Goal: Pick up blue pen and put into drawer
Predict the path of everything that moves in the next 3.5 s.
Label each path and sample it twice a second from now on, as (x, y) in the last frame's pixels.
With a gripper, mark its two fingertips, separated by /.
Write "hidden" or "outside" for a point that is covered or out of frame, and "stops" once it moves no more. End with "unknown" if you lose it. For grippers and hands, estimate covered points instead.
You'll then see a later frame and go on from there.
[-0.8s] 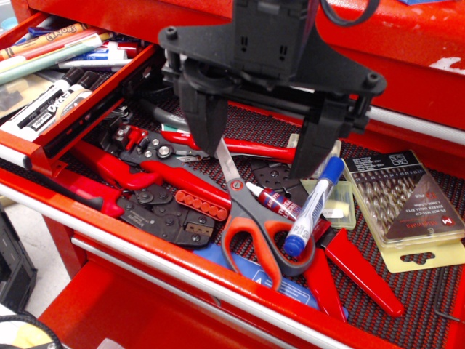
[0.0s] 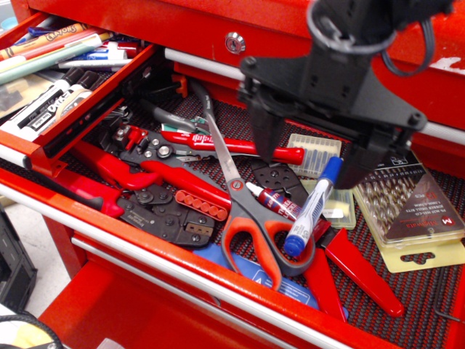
blue and white marker pen: (314, 207) (314, 207) (314, 207) (313, 210) (310, 214) (272, 159) (163, 45) (93, 68)
black robot gripper: (266, 161)/(341, 188) (290, 174)/(356, 200) (289, 193)/(349, 217) (287, 218)/(331, 239) (290, 231)/(319, 245) (254, 175)/(280, 184) (144, 67)/(171, 75) (48, 31)/(88, 39)

